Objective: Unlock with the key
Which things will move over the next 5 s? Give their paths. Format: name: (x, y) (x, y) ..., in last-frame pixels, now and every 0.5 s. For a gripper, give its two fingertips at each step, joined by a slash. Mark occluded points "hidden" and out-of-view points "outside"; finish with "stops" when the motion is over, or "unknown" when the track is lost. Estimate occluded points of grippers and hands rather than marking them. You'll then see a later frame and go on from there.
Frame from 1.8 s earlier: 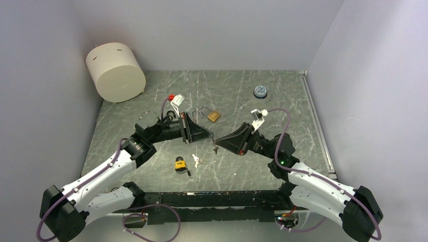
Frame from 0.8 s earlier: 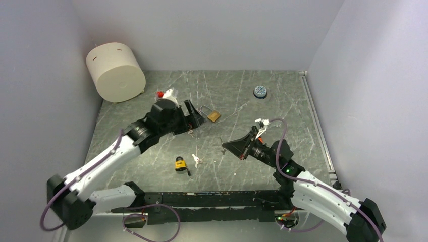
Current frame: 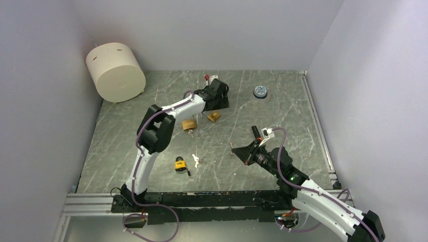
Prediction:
brass long-shackle padlock: (211, 114) (212, 114) (215, 124) (217, 134) (217, 135) (217, 136) (218, 136) (219, 136) (215, 140) (214, 136) (209, 133)
small keys on a ring: (231, 149) (231, 149) (231, 150) (230, 151) (230, 154) (230, 157) (231, 157) (231, 157) (229, 159) (219, 161) (212, 152)
robot's left gripper: (213, 108)/(226, 106) (211, 113)/(218, 112) (218, 119)/(221, 119) (215, 126)/(227, 126) (207, 137)/(224, 138) (208, 139)/(224, 140) (212, 137)/(223, 139) (212, 139)/(223, 141) (209, 144)/(220, 145) (209, 139)/(220, 136) (204, 139)/(214, 134)
robot's right gripper: (233, 149)/(233, 149) (233, 150)/(233, 150) (232, 147)/(232, 147) (231, 149)/(231, 149) (232, 153)/(232, 153) (232, 155)/(232, 155) (232, 155)/(232, 155) (232, 155)/(233, 155) (231, 157)/(231, 157) (221, 160)/(221, 160) (213, 151)/(213, 151)

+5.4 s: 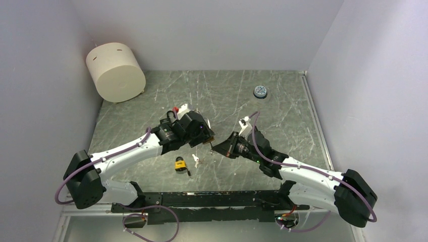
brass long-shackle padlock: (208, 132) (208, 132) (209, 132) (211, 132) (213, 131) (216, 127) (221, 124) (227, 127) (232, 132) (229, 133) (223, 134)
small keys on a ring: (211, 149) (211, 148) (212, 147) (213, 146) (215, 144) (216, 142) (218, 141) (220, 146) (222, 153) (218, 156) (212, 157)
robot's left gripper: (203, 139)/(213, 133) (204, 138)/(213, 133) (205, 138)/(214, 133) (208, 140)/(217, 134) (210, 139)/(218, 133) (213, 136)/(221, 130) (217, 130)/(224, 127) (220, 137)/(226, 136) (227, 142)/(230, 143) (226, 145)/(227, 147) (226, 144)/(227, 146)
robot's right gripper: (213, 148)/(213, 148) (213, 147)/(213, 147) (214, 146)/(214, 146) (215, 144)/(215, 144) (216, 141)/(216, 141) (217, 139)/(218, 139) (219, 138)/(219, 138) (231, 137)/(233, 136) (230, 130)/(234, 130) (235, 133)/(237, 128) (229, 126)/(230, 125)

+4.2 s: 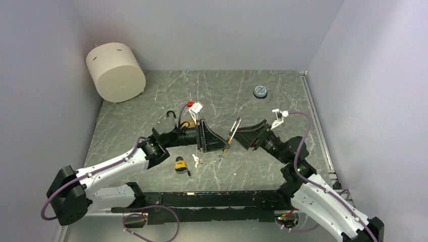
brass long-shackle padlock: (232, 132) (226, 134) (220, 135) (215, 133) (213, 127) (212, 122) (215, 120) (218, 117) stops
small keys on a ring: (222, 155) (215, 156) (208, 158) (204, 154) (204, 143) (205, 135) (209, 132) (213, 129) stops
robot's left gripper: (227, 143)/(229, 145) (228, 145)/(228, 149) (211, 139)/(217, 141) (204, 141)/(213, 142) (206, 131)/(217, 131) (204, 124)/(214, 123) (208, 121)/(222, 119) (191, 122)/(208, 119) (160, 139)/(178, 133) (150, 147)/(168, 138) (150, 149)/(167, 139)
robot's right gripper: (231, 132)/(234, 129) (231, 131)/(234, 127) (230, 127)/(230, 127) (225, 131)/(226, 131) (231, 124)/(233, 125) (236, 122)/(240, 124) (240, 127)/(245, 130) (234, 143)/(240, 144) (204, 160)/(212, 158) (195, 160)/(199, 158) (197, 159)/(197, 158)

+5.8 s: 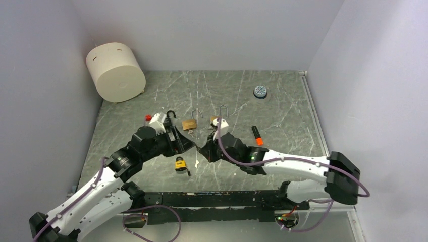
small keys on a ring: (199, 150) (201, 151) (204, 152) (207, 153) (207, 153) (208, 154) (208, 154) (212, 154) (214, 159) (212, 163) (213, 163)
robot's left gripper: (182, 146)/(194, 143) (199, 145)/(201, 145) (207, 146)/(207, 146) (210, 146)/(210, 146) (211, 145)/(211, 145) (211, 145)/(211, 145) (211, 142)/(211, 145) (164, 137)/(182, 132) (164, 159)/(181, 156) (172, 163)/(187, 159) (176, 167)/(186, 165)
robot's right gripper: (200, 150)/(201, 150) (203, 152)/(203, 152) (203, 153)/(209, 150) (210, 151)/(213, 147) (208, 152)/(209, 151) (207, 152)/(208, 148) (208, 149)/(208, 149) (214, 151)/(214, 151) (215, 157)/(215, 157) (214, 160)/(214, 160) (213, 161)/(213, 160)

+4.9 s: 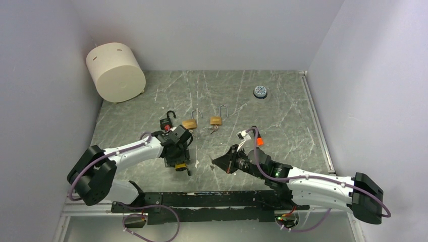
small keys on a ring: (211, 164) (218, 163) (225, 161) (230, 160) (231, 161) (231, 161) (231, 161) (233, 161) (239, 162) (245, 165) (245, 165)
yellow and black padlock: (181, 164) (187, 160) (194, 156) (199, 152) (199, 152) (199, 152) (199, 152) (200, 154) (214, 156) (231, 165) (232, 167)
robot's left gripper: (175, 166)/(187, 163) (187, 160)/(195, 161) (195, 152)/(202, 155) (194, 143)/(208, 149) (200, 144)/(206, 146) (201, 147)/(206, 148) (202, 148)/(205, 148) (204, 149)/(204, 149) (221, 149)/(222, 149) (236, 157)/(236, 157) (238, 160)/(238, 160)
robot's right gripper: (213, 161)/(213, 161) (215, 160)/(215, 160) (230, 159)/(231, 159) (232, 158)/(232, 158) (233, 159)/(233, 159) (233, 159)/(233, 159) (233, 159)/(233, 159) (234, 159)/(234, 159) (242, 157)/(242, 157) (248, 159)/(248, 159) (248, 160)/(248, 160)

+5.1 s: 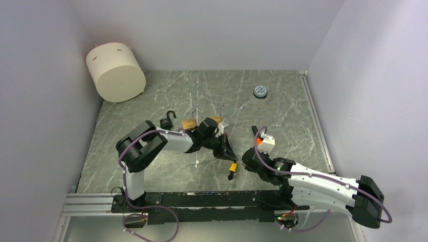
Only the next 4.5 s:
small keys on a ring: (245, 165) (243, 165) (242, 165) (241, 165) (239, 169) (243, 165) (245, 164) (241, 162) (230, 155) (221, 149)
yellow and black padlock: (233, 168) (228, 166) (226, 165) (227, 165) (227, 165) (227, 165) (225, 166) (222, 157) (221, 139) (221, 124)
robot's left gripper: (236, 159)/(236, 159) (230, 157)/(231, 157) (226, 160)/(228, 158) (224, 160)/(227, 157) (220, 159)/(228, 153) (218, 159)/(234, 158) (220, 165)/(230, 165) (222, 157)/(226, 158) (216, 124)/(219, 124) (225, 125)/(226, 124)
robot's right gripper: (248, 160)/(248, 160) (246, 160)/(246, 160) (243, 160)/(243, 160) (242, 159)/(242, 159) (236, 162)/(236, 162) (247, 159)/(247, 159) (249, 160)/(250, 160) (244, 158)/(244, 158) (230, 148)/(230, 147) (222, 145)/(222, 145)

